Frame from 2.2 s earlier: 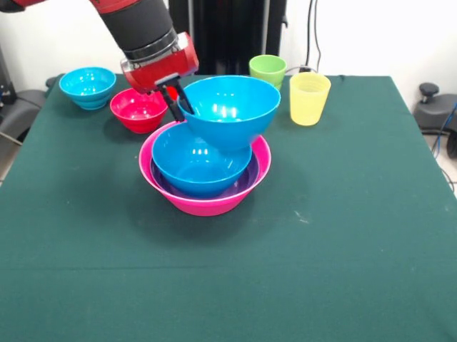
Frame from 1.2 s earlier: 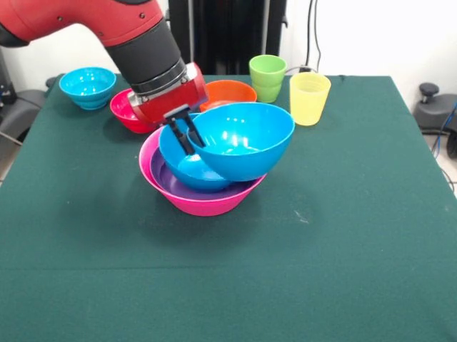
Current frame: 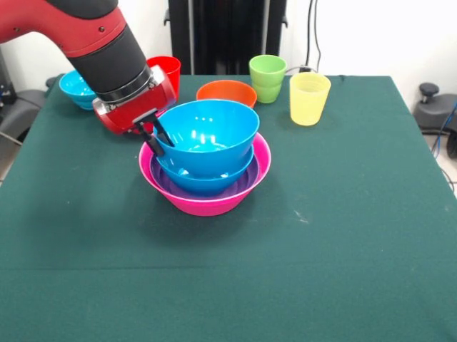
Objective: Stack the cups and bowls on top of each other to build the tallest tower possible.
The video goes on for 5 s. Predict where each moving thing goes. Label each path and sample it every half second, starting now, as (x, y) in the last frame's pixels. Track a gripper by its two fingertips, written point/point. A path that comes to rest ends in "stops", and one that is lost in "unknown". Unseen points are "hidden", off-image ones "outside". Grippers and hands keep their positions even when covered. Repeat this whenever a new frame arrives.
large blue bowl: (207, 138) (204, 145) (204, 151) stops
gripper: (168, 152)/(168, 152) (180, 145)/(156, 159) (179, 144)/(155, 158) (185, 125)/(160, 139) (200, 97)/(173, 113) (179, 92)/(152, 107) (155, 66)/(129, 80) (120, 33)/(95, 45) (100, 22)/(75, 33) (104, 26)/(80, 36) (115, 25)/(91, 36)

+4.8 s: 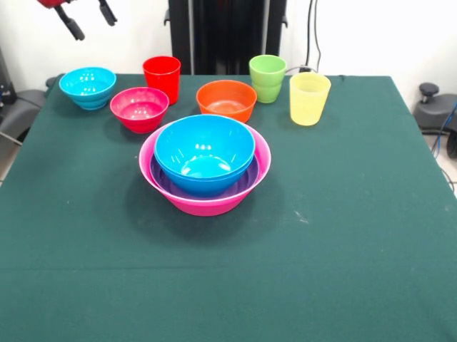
gripper: (113, 25)/(90, 36) (125, 21)/(102, 32) (153, 20)/(130, 31) (178, 22)/(155, 32) (181, 20)/(158, 29) (199, 23)/(178, 32) (227, 27)/(206, 36) (225, 36)/(204, 44) (219, 49)/(198, 57) (227, 58)/(207, 65) (225, 60)/(205, 68)

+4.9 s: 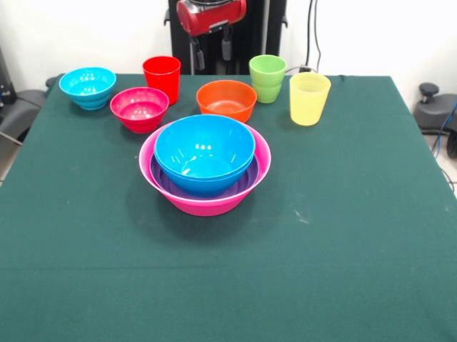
gripper: (228, 59)/(208, 66) (224, 62)/(204, 69) (228, 68)/(209, 76) (229, 76)/(210, 85) (218, 81)/(199, 89) (216, 82)/(198, 90) (223, 86)/(205, 95) (218, 91)/(200, 99) (209, 93)/(191, 101) (228, 95)/(211, 103) (238, 99)/(222, 108)

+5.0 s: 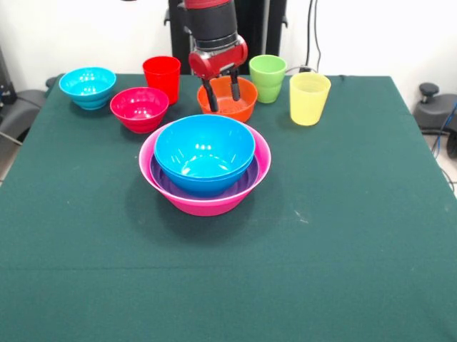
orange bowl: (227, 100) (228, 112) (226, 112) (223, 113) stops
gripper: (238, 98)/(222, 106) (227, 101)/(210, 109) (222, 101)/(205, 109) (221, 102)/(203, 110) (207, 102)/(187, 109) (204, 102)/(184, 108) (209, 102)/(189, 109) (214, 104)/(194, 111) stops

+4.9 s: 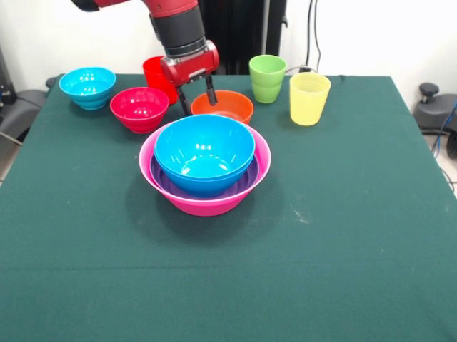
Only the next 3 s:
orange bowl: (222, 113) (224, 113) (224, 113) (228, 109) (230, 107) (227, 107) (216, 99)
gripper: (214, 105)/(196, 113) (216, 105)/(198, 113) (215, 105)/(198, 113) (214, 105)/(197, 113) (206, 109)/(206, 109) (206, 109)/(206, 109) (193, 106)/(193, 106)

